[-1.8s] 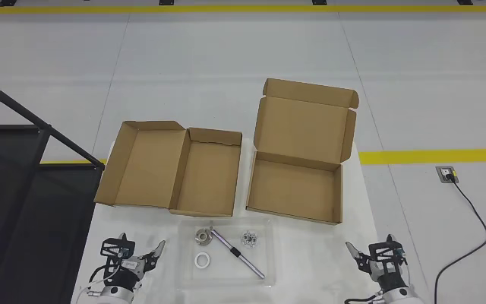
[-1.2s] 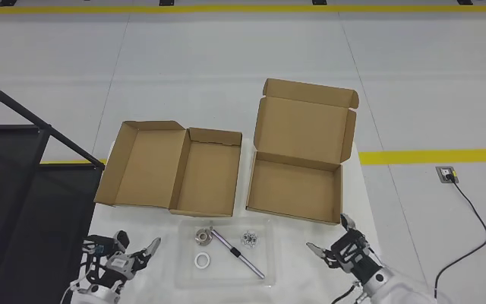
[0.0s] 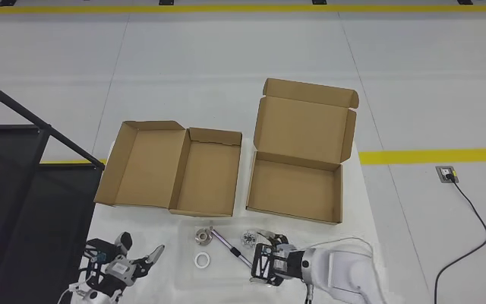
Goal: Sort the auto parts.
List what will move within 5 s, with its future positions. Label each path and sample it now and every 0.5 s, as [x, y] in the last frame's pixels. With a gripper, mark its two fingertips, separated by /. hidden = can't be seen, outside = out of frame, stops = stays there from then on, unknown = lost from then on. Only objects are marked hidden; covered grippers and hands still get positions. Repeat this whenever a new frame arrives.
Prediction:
round silver perforated hub: [249, 239] [249, 239] [249, 239] [249, 239] [249, 239] [249, 238] [251, 226] [260, 200] [264, 185] [266, 184] [269, 185]
right gripper: [250, 280]/[257, 232] [237, 272]/[238, 227] [241, 265]/[243, 224] [243, 261]/[246, 225] [244, 256]/[249, 226] [246, 246]/[250, 230] [247, 234]/[252, 218] [256, 209]/[264, 193] [260, 193]/[268, 178] [262, 192]/[270, 176] [264, 193]/[273, 177]

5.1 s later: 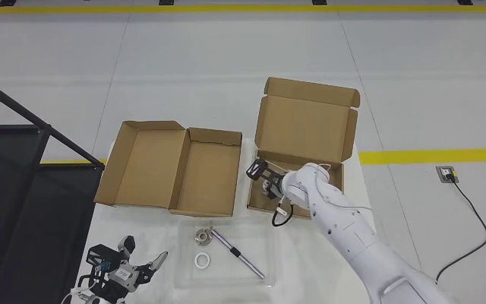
metal rod with black band: [238, 254] [238, 254] [238, 254] [238, 254] [238, 254] [238, 254] [238, 254] [238, 254] [238, 254] [236, 252] [246, 235]
right gripper: [264, 194]/[273, 177] [254, 190]/[270, 163] [226, 245]/[236, 203] [215, 266]/[221, 221] [209, 279]/[211, 232] [213, 276]/[226, 234] [225, 266]/[238, 236] [229, 261]/[238, 242] [231, 257]/[237, 247] [231, 252]/[236, 246] [241, 235]/[245, 229]

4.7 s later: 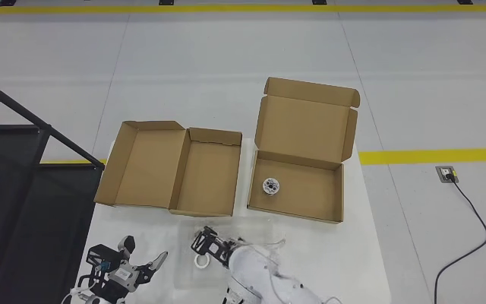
metal rod with black band: [235, 250] [254, 226] [275, 208] [280, 200] [293, 184] [298, 188] [301, 191] stops
right gripper: [230, 251]/[235, 245] [248, 225]/[252, 219] [267, 206]/[272, 200] [272, 199]/[277, 192] [288, 185]/[293, 178] [293, 189]/[298, 181] [295, 192]/[304, 181] [284, 194]/[302, 171] [260, 215]/[269, 181] [240, 230]/[243, 189] [234, 235]/[236, 193]

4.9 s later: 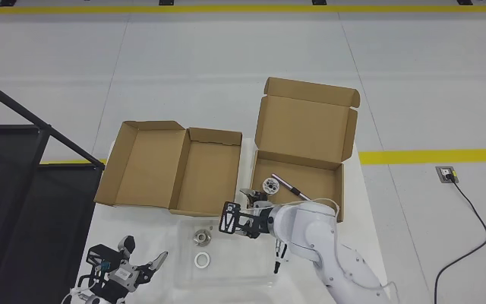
left gripper: [131, 236]/[167, 252] [126, 234]/[161, 247] [121, 232]/[154, 243] stops
right gripper: [237, 232]/[240, 190] [224, 248]/[221, 207] [211, 264]/[201, 223] [204, 274]/[190, 235] [204, 277]/[191, 239] [205, 278]/[191, 243] [205, 277]/[191, 245] [205, 274]/[194, 248] [204, 268]/[196, 252] [204, 267]/[197, 253] [200, 265]/[193, 251]

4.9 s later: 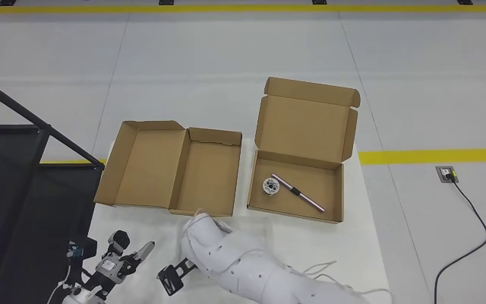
right gripper: [201, 265]/[194, 252] [197, 264]/[190, 250] [197, 249]/[192, 236] [208, 214]/[206, 199] [212, 199]/[211, 185] [213, 199]/[213, 186] [218, 200]/[218, 187] [218, 207]/[218, 194] [218, 209]/[219, 191] [217, 202]/[218, 173] [209, 209]/[199, 182]

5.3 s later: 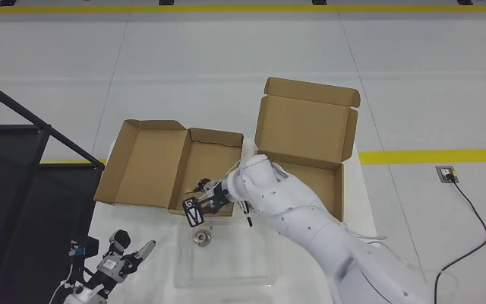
right gripper: [203, 215]/[185, 192] [200, 237]/[180, 215] [201, 250]/[182, 230] [209, 250]/[192, 230] [210, 248]/[193, 229] [208, 246]/[192, 229] [206, 244]/[193, 229] [204, 243]/[195, 229] stops

